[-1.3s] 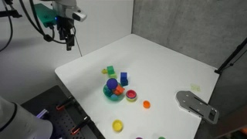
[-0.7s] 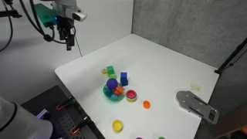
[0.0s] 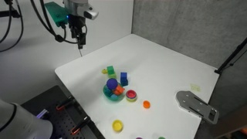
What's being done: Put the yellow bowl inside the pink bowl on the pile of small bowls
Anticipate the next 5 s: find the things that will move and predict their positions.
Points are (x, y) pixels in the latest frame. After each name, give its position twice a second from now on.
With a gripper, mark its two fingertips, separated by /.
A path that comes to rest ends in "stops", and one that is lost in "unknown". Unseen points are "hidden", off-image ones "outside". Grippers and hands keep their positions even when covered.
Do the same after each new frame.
gripper: (80, 49)/(74, 39) (99, 56)/(93, 46) (112, 67)/(104, 56) (126, 83)/(117, 71) (135, 94)/(125, 82) (134, 97)/(124, 85) (134, 113)/(124, 101) (131, 126)/(121, 114) (129, 133)/(119, 121) (127, 136)/(117, 125) (126, 134)/(121, 129)

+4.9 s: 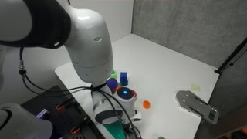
gripper: (126, 135)/(119, 128) (126, 128)/(124, 127) (130, 115)/(129, 114) (133, 98)/(132, 97) (136, 93)/(136, 92) (136, 95)/(135, 94) (135, 95)/(134, 94) (133, 95)/(132, 94) (135, 96)/(130, 90) (132, 89)/(125, 80) (127, 79)/(118, 70)

